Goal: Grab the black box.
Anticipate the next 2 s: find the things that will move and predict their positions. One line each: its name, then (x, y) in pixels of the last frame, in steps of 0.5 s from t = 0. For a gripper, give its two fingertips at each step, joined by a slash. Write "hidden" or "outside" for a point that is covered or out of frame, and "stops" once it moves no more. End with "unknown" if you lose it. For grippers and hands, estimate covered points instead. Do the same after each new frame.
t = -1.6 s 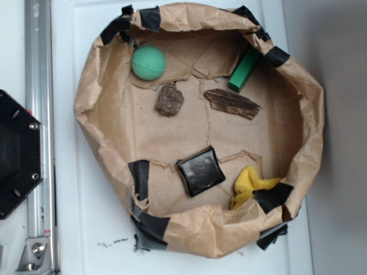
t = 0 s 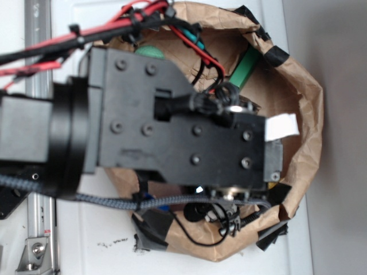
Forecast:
black robot gripper: (225, 110)/(217, 210) (227, 124)/(213, 211) (230, 139)/(210, 213) (229, 142)/(213, 207) (227, 140)/(218, 202)

